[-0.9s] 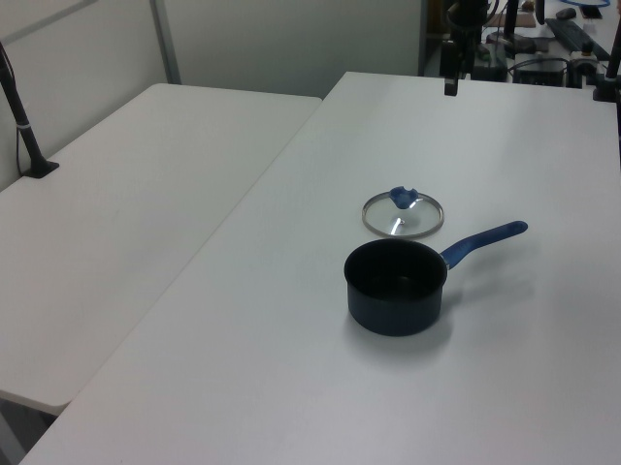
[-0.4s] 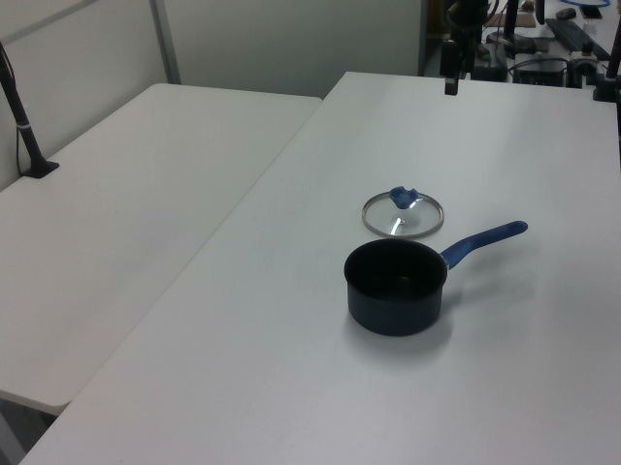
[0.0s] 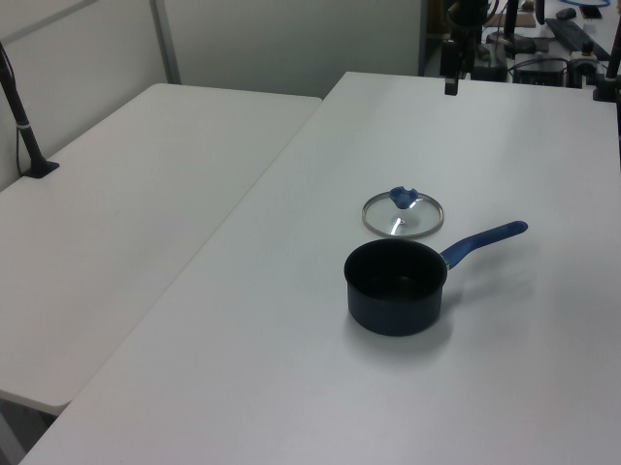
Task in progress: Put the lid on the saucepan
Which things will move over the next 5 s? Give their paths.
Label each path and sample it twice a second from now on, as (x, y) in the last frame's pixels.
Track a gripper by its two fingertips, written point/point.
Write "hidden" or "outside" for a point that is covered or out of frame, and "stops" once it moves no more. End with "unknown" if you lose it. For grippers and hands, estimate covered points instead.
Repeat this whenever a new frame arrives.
glass lid with blue knob: (403, 213) (403, 213) (403, 213) (403, 213) (401, 214) (398, 207) (393, 181) (388, 208) (388, 248) (390, 264) (392, 265)
gripper: (467, 73)/(452, 95) (454, 82)/(439, 103) (435, 121)/(421, 142) (419, 158)/(407, 180) (406, 190)/(397, 211) (401, 194)/(394, 209) (398, 155)/(389, 169) (389, 176)/(379, 191) (394, 228)/(385, 247) (393, 238)/(385, 259) (397, 234)/(384, 260)

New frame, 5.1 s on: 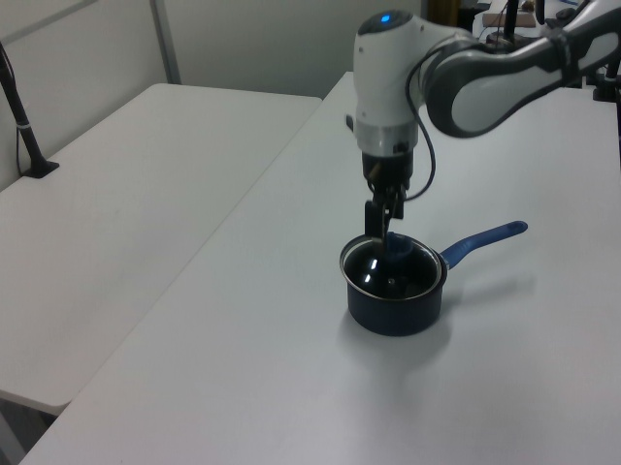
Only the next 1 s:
gripper: (397, 223)/(381, 253) (409, 161)/(390, 189) (444, 83)/(429, 106)

